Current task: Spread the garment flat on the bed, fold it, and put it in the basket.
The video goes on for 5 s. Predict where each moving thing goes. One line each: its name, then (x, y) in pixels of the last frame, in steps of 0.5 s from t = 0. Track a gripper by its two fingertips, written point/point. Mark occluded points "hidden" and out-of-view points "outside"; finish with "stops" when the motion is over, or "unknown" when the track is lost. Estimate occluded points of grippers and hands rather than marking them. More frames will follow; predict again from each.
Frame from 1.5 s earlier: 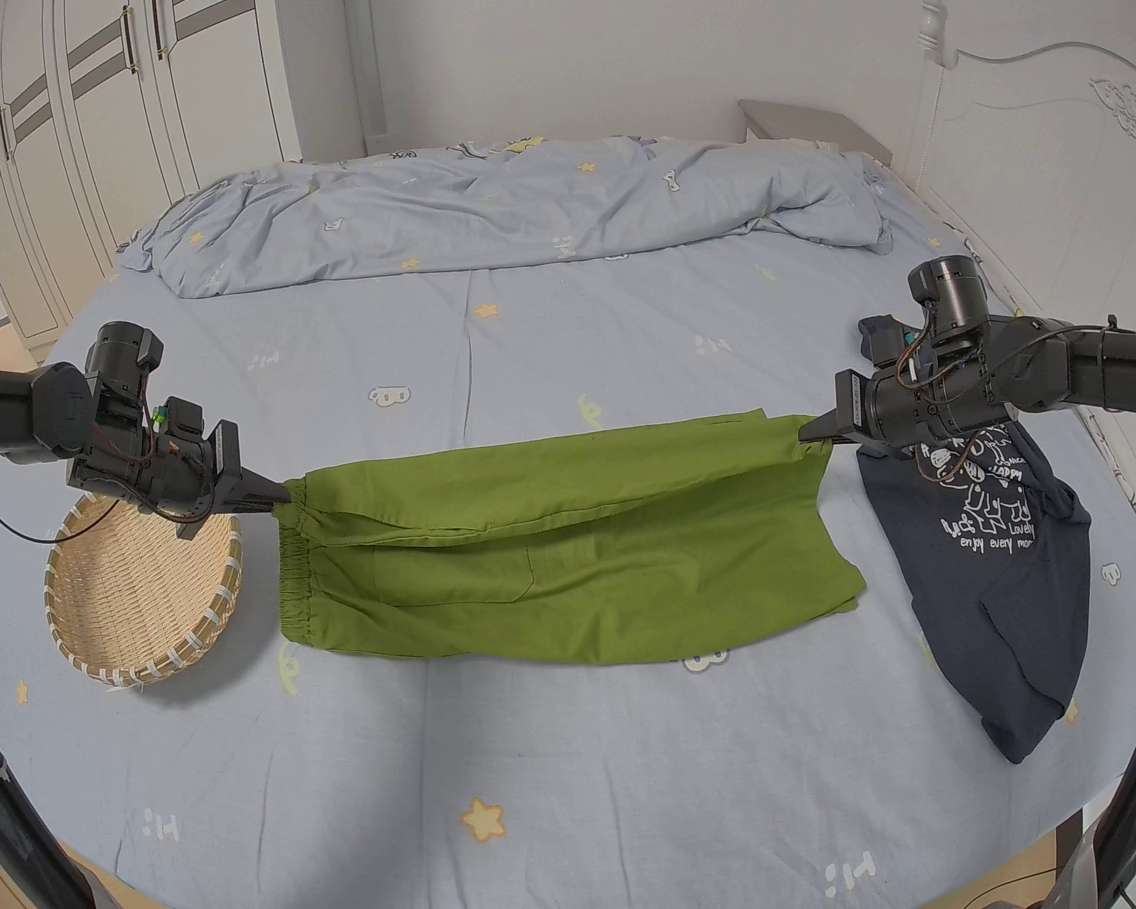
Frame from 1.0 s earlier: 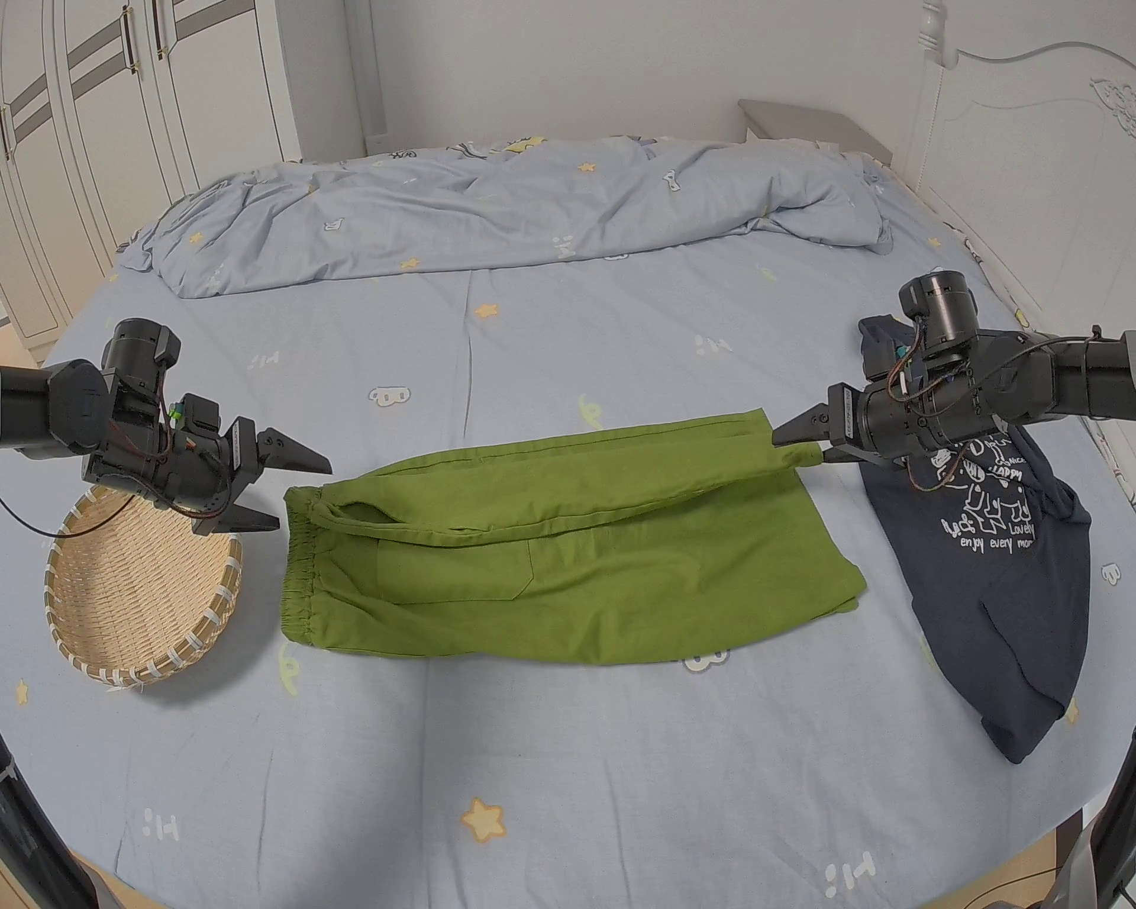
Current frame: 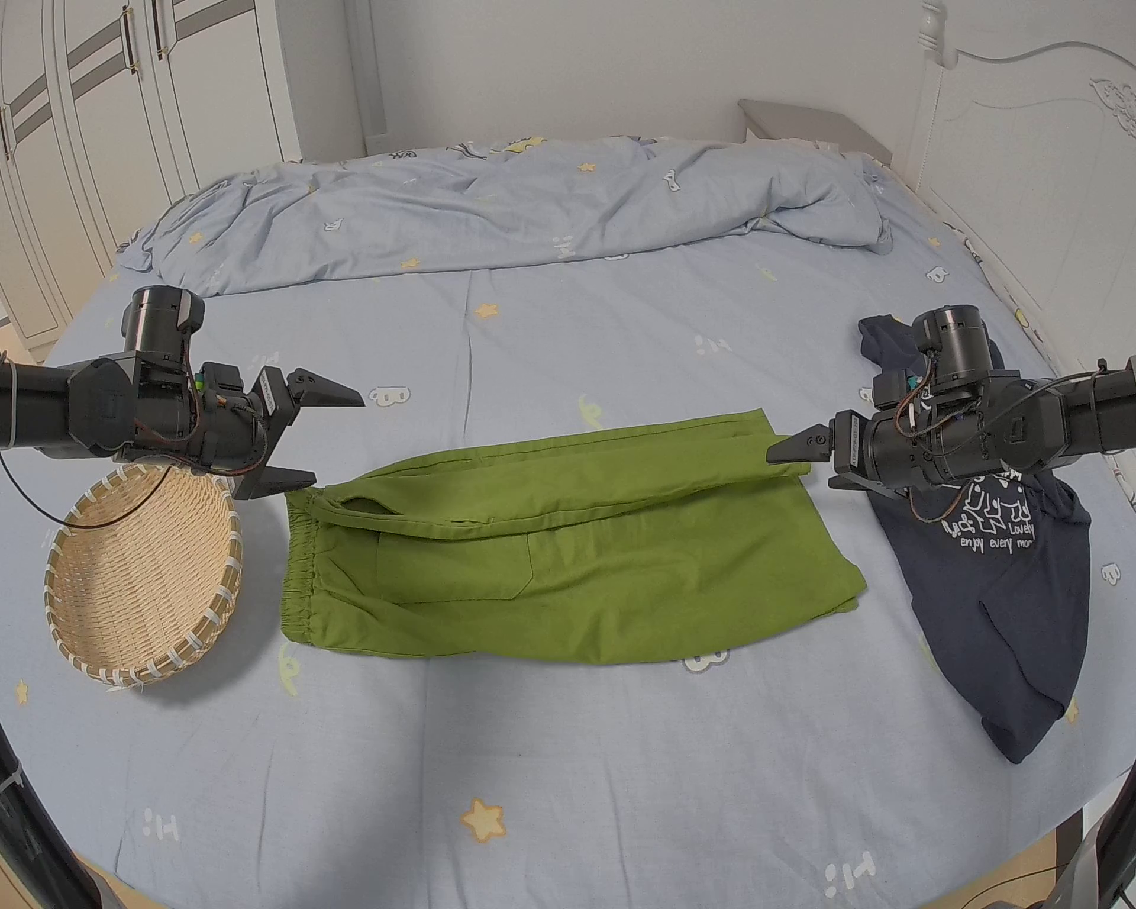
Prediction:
robot's left gripper: (314, 471)/(360, 401) (306, 449)/(351, 376) (347, 529)/(405, 483) (356, 524)/(415, 482) (350, 448)/(395, 390) (358, 448)/(407, 390) (292, 513)/(362, 478) (295, 543)/(364, 510) (313, 550)/(369, 502) (312, 559)/(354, 506) (333, 532)/(339, 524)
robot's right gripper: (770, 457)/(830, 482) (774, 429)/(833, 459) (786, 412)/(844, 445) (787, 411)/(845, 444) (790, 409)/(847, 442) (793, 406)/(849, 441) (811, 395)/(859, 434) (821, 392)/(868, 433) (823, 393)/(871, 434) (825, 399)/(873, 440) (834, 402)/(881, 443)

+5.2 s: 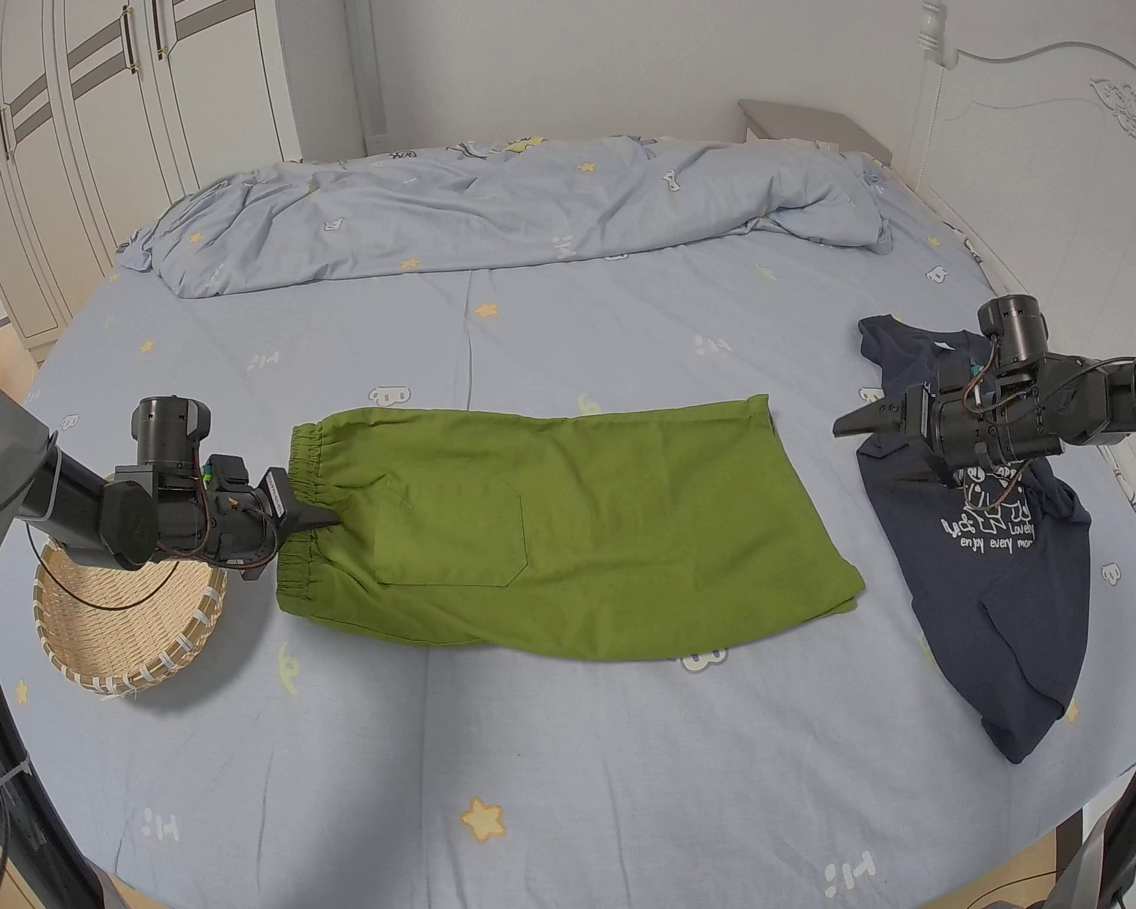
green shorts: (561, 529) (559, 528) (558, 527) (557, 527) (557, 527) (557, 545) (557, 591) (540, 626) (512, 655) (483, 684) (504, 696)
robot's left gripper: (329, 523)/(336, 515) (325, 515)/(332, 507) (324, 514)/(331, 506) (323, 513)/(329, 505) (323, 513)/(329, 505) (322, 513)/(329, 505) (306, 557)/(313, 549) (288, 652)/(295, 646) (280, 666)/(288, 660) (242, 672)/(251, 665) (202, 609)/(212, 603)
robot's right gripper: (837, 434)/(884, 475) (805, 519)/(851, 550) (787, 545)/(831, 575) (779, 550)/(823, 581) (780, 555)/(820, 583) (810, 563)/(814, 566) (837, 581)/(841, 585) (853, 703)/(857, 705) (846, 722)/(880, 737) (876, 613)/(914, 643) (892, 586)/(929, 619)

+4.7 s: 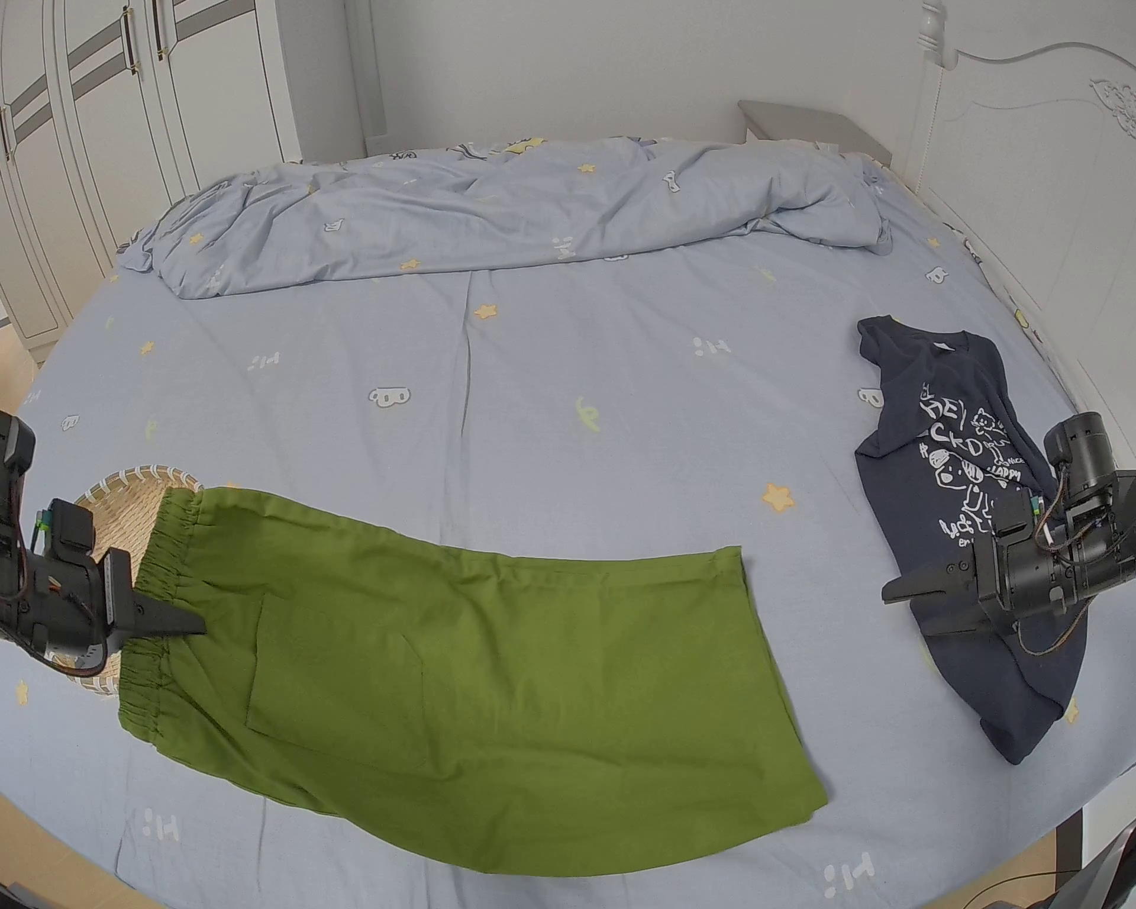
green shorts: (472, 696) (526, 696) (580, 696) (616, 701) (625, 715) (627, 717) (627, 717) (627, 717) (624, 712) (622, 704) (569, 691)
round wicker basket: (131, 581) (131, 581) (131, 581) (131, 581) (131, 581) (131, 581) (131, 581) (131, 581) (131, 581) (131, 581) (154, 584)
robot's left gripper: (195, 629)/(203, 623) (251, 586)/(263, 580) (481, 531)/(504, 519) (594, 622)/(664, 594) (625, 631)/(752, 551) (458, 683)/(549, 633) (436, 696)/(502, 665) (474, 718)/(544, 692) (537, 727)/(612, 706) (557, 700)/(565, 697) (459, 724)/(468, 723)

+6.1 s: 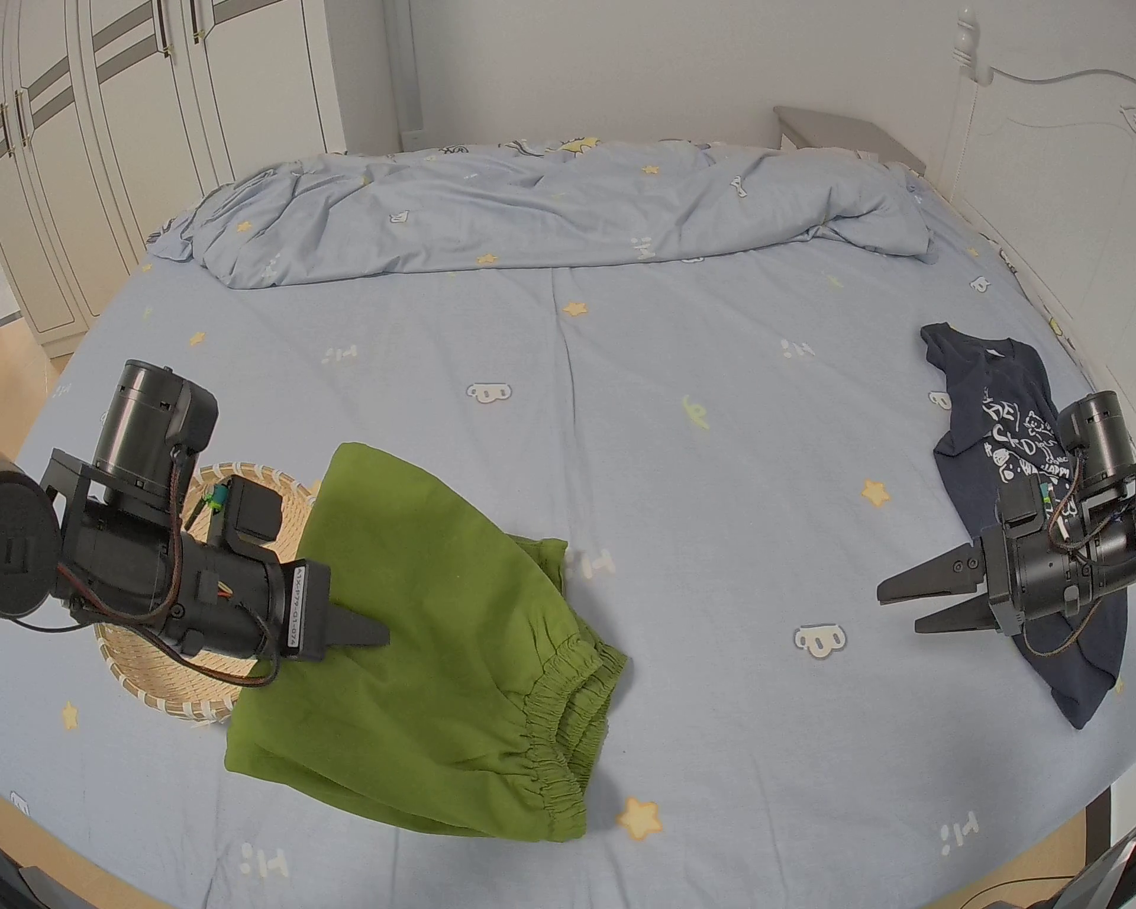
green shorts: (426, 657) (357, 590) (288, 524) (239, 498) (244, 548) (249, 598) (241, 600) stops
round wicker basket: (217, 593) (227, 597) (238, 601) stops
robot's left gripper: (379, 631)/(387, 631) (339, 626)/(346, 633) (230, 492)/(237, 498) (158, 437)/(164, 438) (177, 567)/(183, 566) (216, 566)/(223, 563) (167, 525)/(226, 490) (73, 486)/(128, 447) (58, 639)/(107, 663) (121, 813)/(197, 891) (51, 771)/(127, 809)
robot's right gripper: (881, 596)/(917, 626) (879, 597)/(915, 627) (881, 596)/(917, 625) (884, 592)/(920, 622) (877, 602)/(913, 629) (882, 600)/(916, 626) (882, 600)/(917, 625) (952, 573)/(986, 585) (1078, 735)/(1095, 676) (1036, 849)/(1083, 783) (1069, 747)/(1129, 702)

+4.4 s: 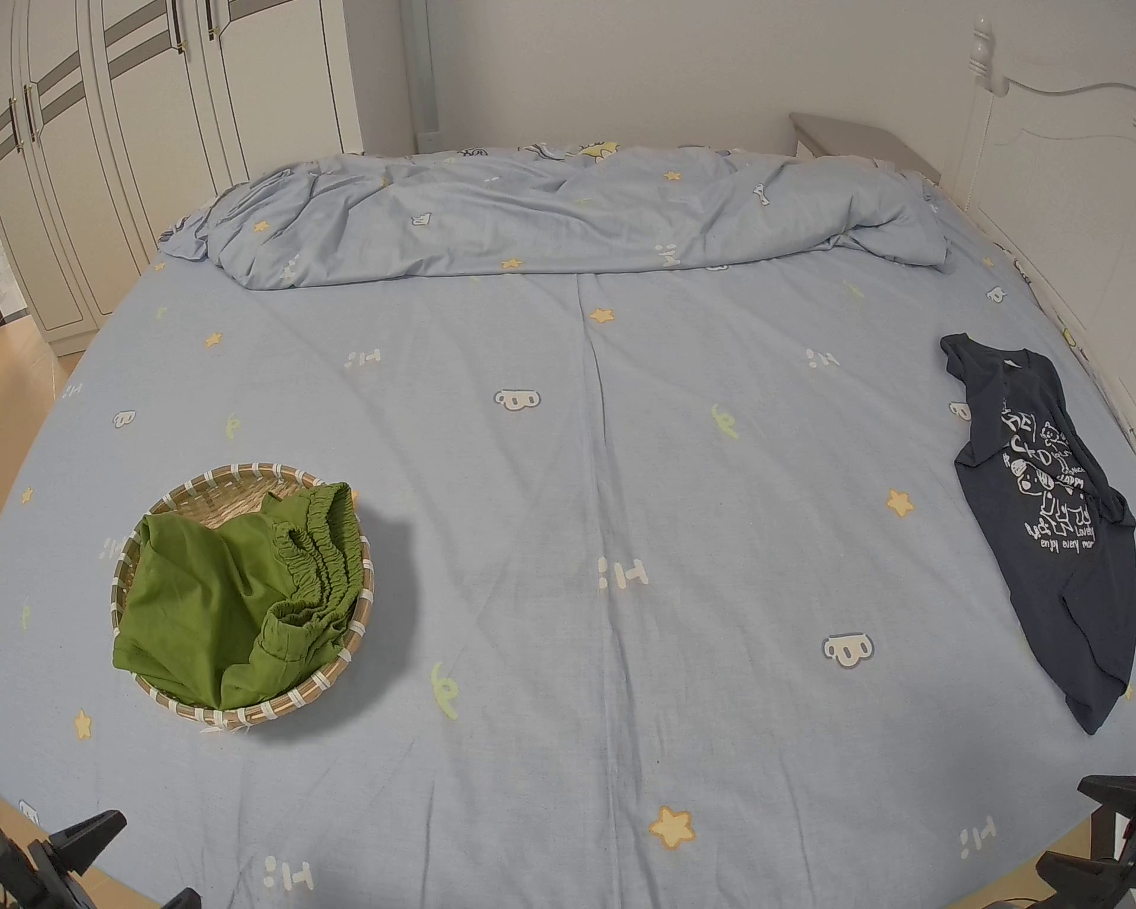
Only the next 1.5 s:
robot's left gripper: (119, 807)/(190, 885) (56, 775)/(133, 816) (62, 773)/(144, 817) (62, 773)/(145, 817)
robot's right gripper: (1041, 857)/(1080, 783) (1063, 764)/(1120, 720) (1062, 750)/(1124, 717) (1073, 744)/(1133, 721)

